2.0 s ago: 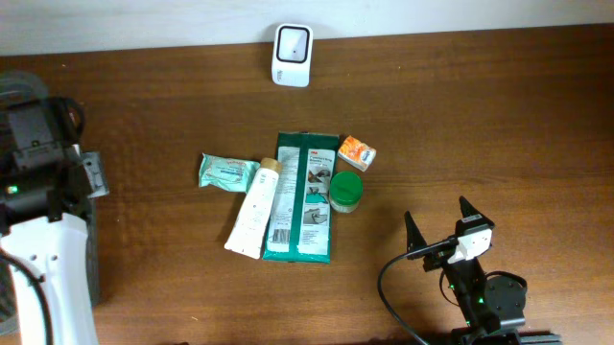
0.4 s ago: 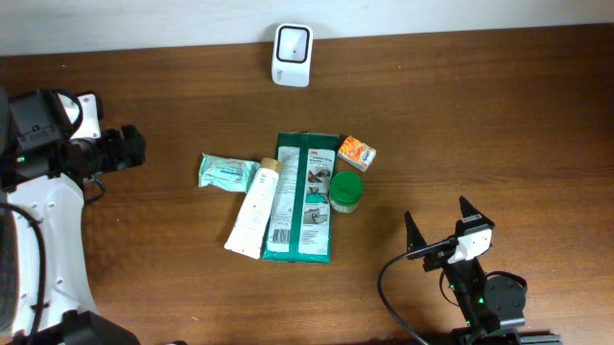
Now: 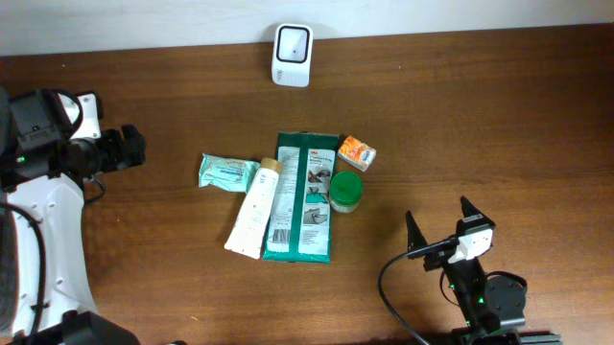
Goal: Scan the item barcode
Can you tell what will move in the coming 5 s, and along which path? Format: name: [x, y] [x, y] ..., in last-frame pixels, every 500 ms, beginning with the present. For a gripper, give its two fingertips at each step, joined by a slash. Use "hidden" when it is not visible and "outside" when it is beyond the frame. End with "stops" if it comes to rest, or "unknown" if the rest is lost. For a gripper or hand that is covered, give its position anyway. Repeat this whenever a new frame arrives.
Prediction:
green-lidded jar: [345, 192] [345, 192] [345, 192] [343, 194] [344, 189] [347, 204] [350, 205] [346, 208] [346, 207] [346, 202] [346, 197]
robot's right gripper: [410, 214]/[457, 200] [399, 189]/[443, 177] [345, 130]/[384, 134] [319, 181]/[358, 191] [334, 188]/[357, 185] [349, 213]/[349, 190] [328, 202]/[362, 184] [325, 198]/[362, 202] [330, 198]/[357, 195] [336, 204]/[351, 175] [324, 164]/[368, 157]

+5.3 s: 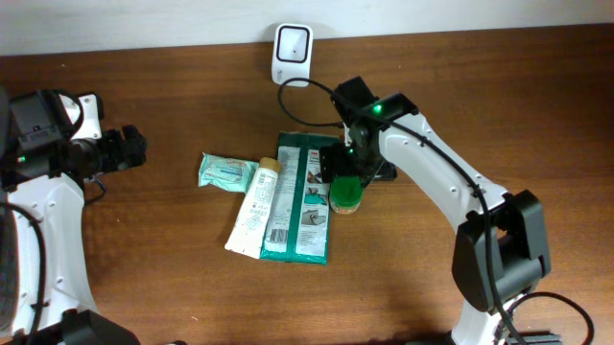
green-lidded jar: [345, 195] [347, 195] [350, 202] [353, 209] [354, 210] [354, 210] [354, 210] [361, 205] [385, 195] [400, 189] [368, 176]
robot's right gripper: [325, 180]/[368, 178] [329, 193]/[359, 192] [350, 205]/[362, 186] [352, 225]/[356, 187] [339, 212]/[366, 185] [332, 209]/[364, 195] [330, 205]/[371, 207] [350, 196]/[374, 204] [385, 163]/[425, 173] [379, 179]/[413, 170] [385, 186]/[404, 182]

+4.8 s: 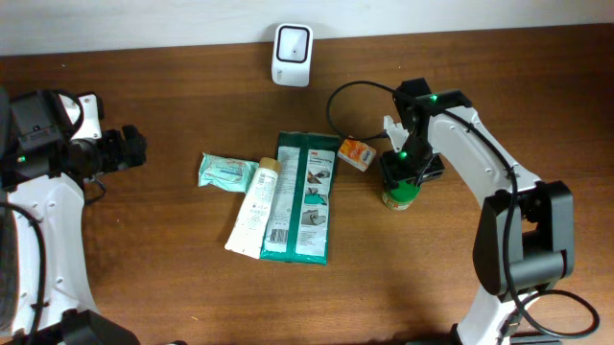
green-lidded jar: [400, 190] [331, 159] [315, 104] [303, 47] [320, 35] [375, 78] [435, 131] [463, 159] stops
robot's right gripper: [387, 188]/[412, 181] [337, 151]/[350, 151] [311, 134]/[324, 134] [281, 12]/outside [282, 36]/[291, 16] [329, 41]/[349, 29] [440, 113]/[460, 115] [448, 140]/[480, 146] [374, 104]/[381, 104] [335, 149]/[336, 149] [353, 172]/[356, 173]

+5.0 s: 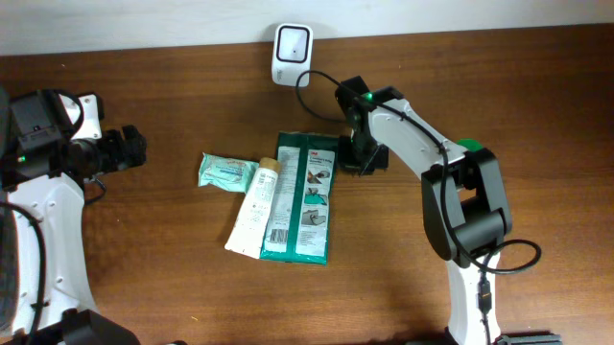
small orange packet: hidden hidden hidden [343, 133] [323, 110] hidden hidden hidden [322, 65] [392, 150] [435, 171]
robot's right gripper: [353, 172]/[356, 173] [366, 120]/[369, 120] [347, 131]/[360, 132] [348, 124]/[348, 124] [326, 111]/[326, 111] [317, 100]/[317, 100] [300, 15]/[301, 14] [297, 30]/[298, 29] [358, 63]/[358, 63] [389, 150]/[389, 150] [423, 165]/[447, 168]

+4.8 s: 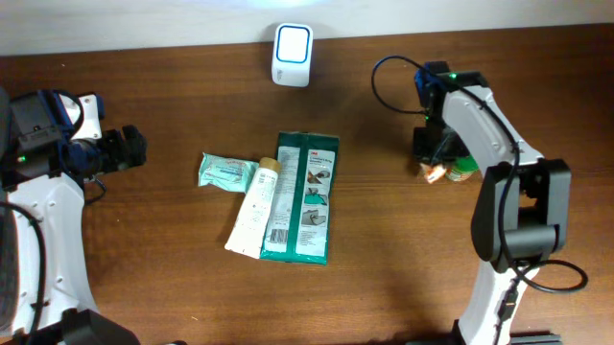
large green and white 3M pouch: [300, 198] [300, 198] [300, 198] [300, 198] [300, 198] [296, 198] [294, 195] [310, 174] [316, 154] [314, 126] [308, 87]
light teal wipes pack: [228, 173] [228, 173] [228, 173] [228, 173] [227, 173] [221, 172] [217, 172] stops
robot's left gripper: [87, 156]/[138, 143] [87, 156]/[138, 143] [87, 156]/[138, 143] [225, 142]/[225, 142] [283, 189]/[283, 189] [277, 189]/[277, 189] [274, 188]/[274, 188] [266, 175]/[266, 175] [172, 144]/[191, 138] [156, 149]/[201, 135] [156, 149]/[201, 135]
robot's right gripper: [434, 165]/[439, 165] [355, 137]/[375, 139] [327, 175]/[338, 177] [324, 179]/[335, 181] [324, 179]/[335, 180] [308, 203]/[326, 208] [290, 195]/[295, 196] [300, 182]/[300, 182] [315, 161]/[316, 161] [314, 122]/[315, 122] [300, 56]/[301, 56]

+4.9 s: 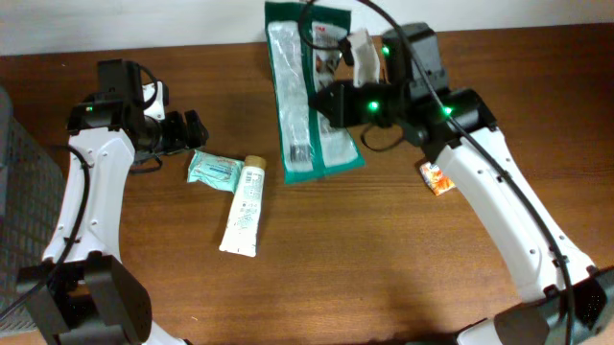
large green and white 3M pouch: [313, 92] [289, 65] [265, 39] [271, 15] [332, 72] [412, 161] [422, 179] stops
white tube with gold cap: [246, 207] [246, 207] [246, 207] [246, 207] [246, 207] [246, 207] [246, 207] [246, 207] [276, 207] [309, 204] [339, 199]
robot's right gripper: [310, 99]/[311, 99] [281, 1]/[281, 1] [278, 18]/[278, 18] [261, 24]/[262, 23] [324, 61]/[325, 61] [412, 175]/[415, 175] [349, 139]/[373, 145] [257, 205]/[269, 209] [250, 208]/[250, 208] [328, 204]/[342, 199] [343, 220]/[345, 220]

